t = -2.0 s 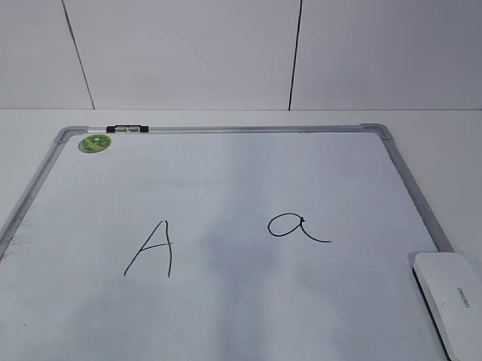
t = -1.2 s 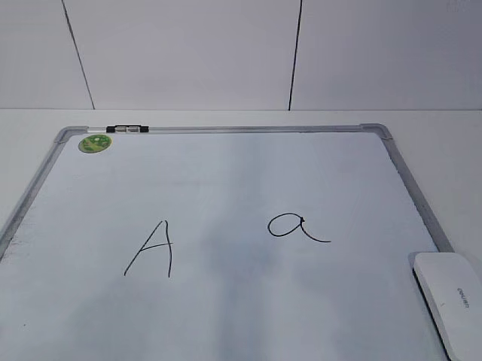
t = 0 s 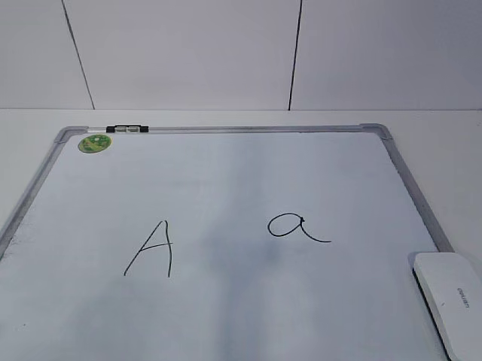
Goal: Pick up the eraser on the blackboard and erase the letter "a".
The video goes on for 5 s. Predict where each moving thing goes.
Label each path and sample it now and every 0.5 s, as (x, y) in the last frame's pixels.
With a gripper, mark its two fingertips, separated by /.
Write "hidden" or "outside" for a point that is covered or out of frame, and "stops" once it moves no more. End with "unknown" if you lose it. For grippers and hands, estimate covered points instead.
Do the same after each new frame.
robot's right gripper: outside outside outside outside outside (470, 301)/outside (465, 295)/outside (466, 295)/outside (450, 305)/outside (436, 306)/outside (441, 301)/outside

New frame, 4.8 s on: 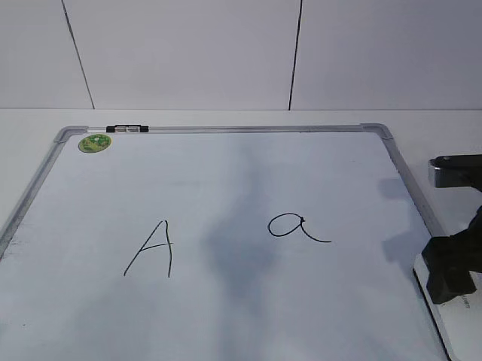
robot's left gripper: outside outside outside outside outside outside outside outside outside outside/(6, 183) (20, 190)/(37, 190)
robot's right gripper: (439, 302)/outside (432, 303)/outside (436, 306)/outside (432, 315)/outside stops

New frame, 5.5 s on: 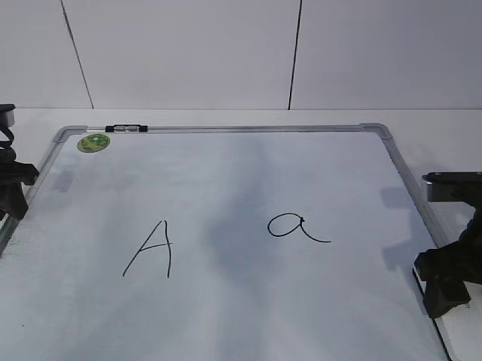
white eraser: (457, 307) (457, 307) (457, 307) (457, 307) (457, 307) (457, 307) (457, 307) (457, 307) (457, 307) (461, 304) (462, 292)
robot's left gripper: (32, 202)/(48, 202) (34, 196)/(50, 196) (32, 194)/(41, 194) (36, 197)/(44, 197) (37, 198)/(46, 198) (34, 198)/(48, 198) (34, 199)/(49, 198) (37, 202)/(52, 201) (38, 202)/(51, 201) (43, 202)/(48, 201) (44, 201)/(48, 201)
robot's right gripper: (434, 316)/outside (435, 317)/outside (436, 317)/outside (436, 317)/outside (436, 317)/outside (437, 317)/outside (437, 317)/outside (438, 317)/outside (438, 317)/outside (438, 317)/outside (440, 288)/outside

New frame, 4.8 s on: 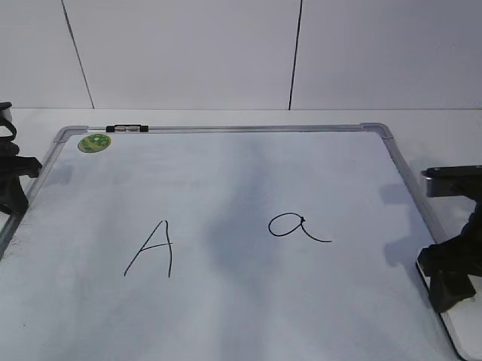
white eraser: (463, 302) (460, 273) (458, 244) (440, 219) (366, 213) (315, 223) (312, 221) (310, 220) (325, 214) (274, 242) (323, 231)
robot's right gripper: (442, 311)/outside (442, 251)/outside (438, 222)/outside (419, 228)/(471, 222) (342, 213)/(385, 205) (289, 229)/(327, 216) (255, 249)/(291, 229) (287, 227)/(323, 211) (301, 217)/(337, 205) (244, 249)/(280, 230) (297, 194)/(335, 180)

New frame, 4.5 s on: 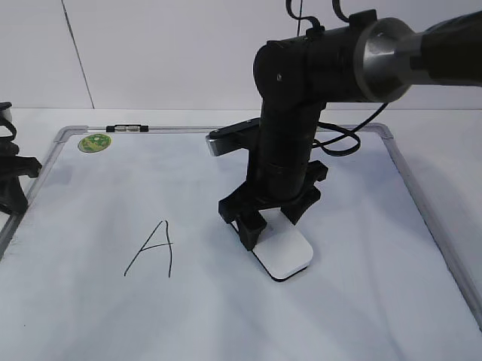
white eraser: (272, 243) (326, 230) (379, 218) (401, 212) (402, 210) (409, 207) (419, 203) (420, 204) (414, 202) (410, 205) (409, 207)
robot's right gripper: (244, 249)/(280, 230) (301, 193)/(339, 180) (372, 205)/(413, 200) (375, 214)/(417, 213) (378, 212)/(419, 211) (379, 213)/(421, 211) (393, 206)/(435, 202) (393, 207)/(436, 203) (389, 203)/(431, 200) (385, 209)/(426, 206) (383, 207)/(425, 205)

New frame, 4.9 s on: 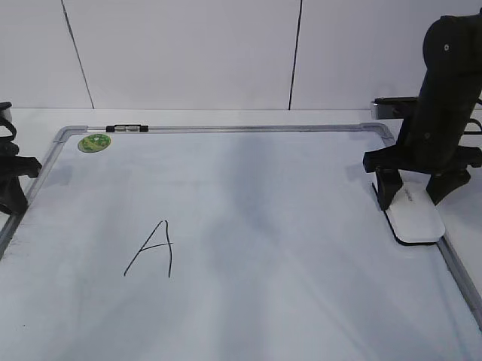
robot's left gripper: (43, 201)/(48, 201) (43, 201)/(48, 201) (43, 201)/(49, 200) (43, 201)/(49, 200) (35, 199)/(55, 197) (5, 138)/(28, 137) outside outside outside outside outside
robot's right gripper: (383, 208)/(425, 205) (382, 207)/(425, 205) (384, 208)/(427, 205) (379, 163)/(422, 161) (379, 162)/(422, 160) (393, 116)/(439, 115) (423, 74)/(477, 71) outside outside outside outside

